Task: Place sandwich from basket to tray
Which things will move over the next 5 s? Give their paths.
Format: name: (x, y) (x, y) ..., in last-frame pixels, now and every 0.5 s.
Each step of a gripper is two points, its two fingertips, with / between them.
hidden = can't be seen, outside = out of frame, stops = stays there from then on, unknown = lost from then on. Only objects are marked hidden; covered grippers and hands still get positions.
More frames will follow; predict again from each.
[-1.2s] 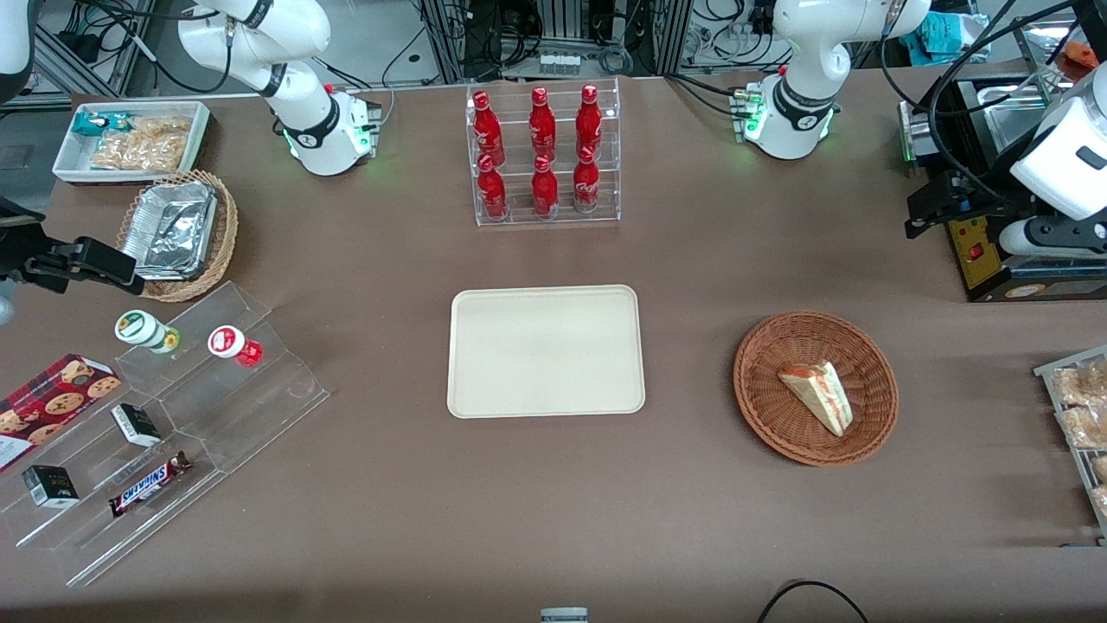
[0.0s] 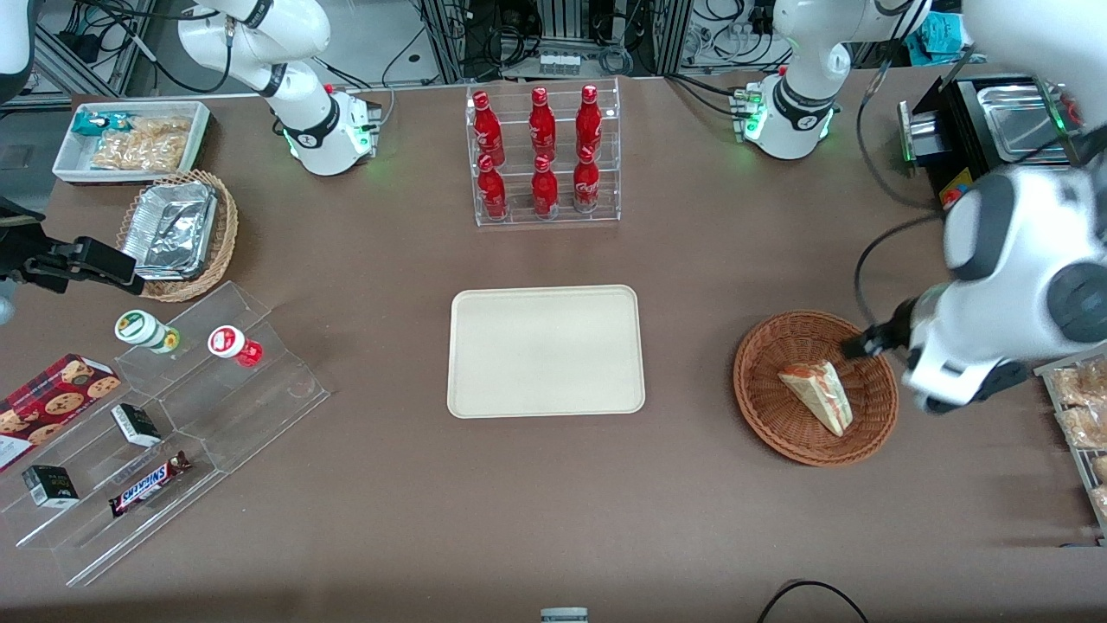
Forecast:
wedge sandwich: (820, 393) (820, 393) (819, 393) (794, 383) (769, 374) (715, 364) (627, 353) (557, 344) stops
gripper: (848, 344)/(902, 322) (815, 401)/(857, 372) (808, 401)/(845, 373) (807, 396)/(833, 374) (808, 377)/(818, 370) (665, 337)/(678, 332) (567, 325)/(579, 324) (552, 330)/(565, 329) (537, 332)/(574, 330) (599, 360)/(652, 351) (713, 334)/(771, 328)

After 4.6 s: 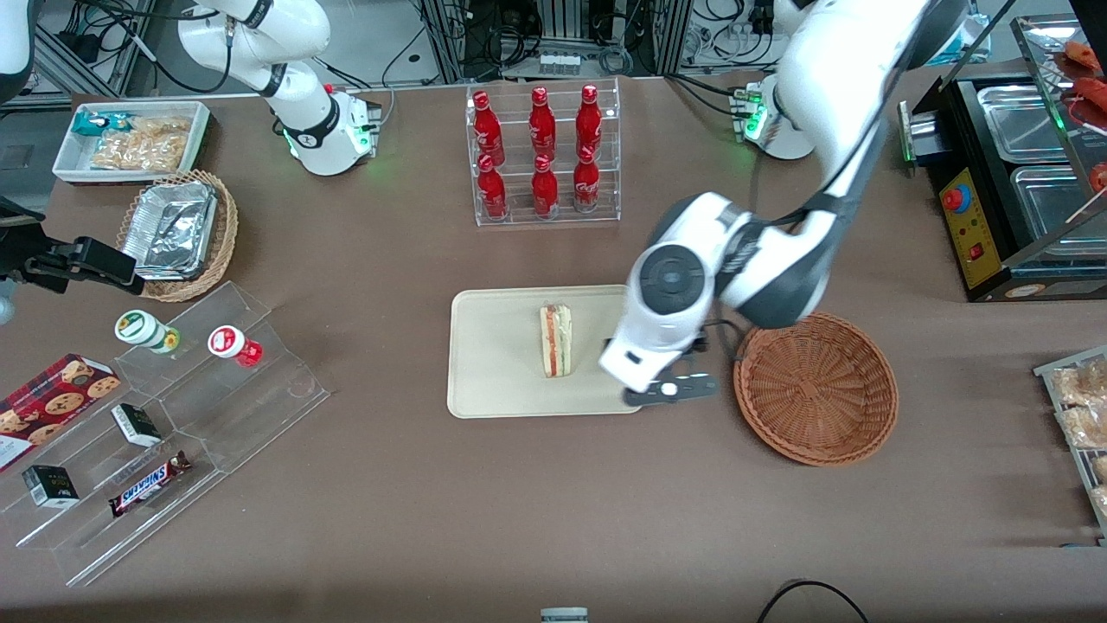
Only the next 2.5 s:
gripper: (626, 362)/(680, 353) (737, 319)/(797, 314) (831, 260)/(898, 258) (838, 257)/(907, 256) (845, 256)/(917, 256) (849, 257)/(921, 257)

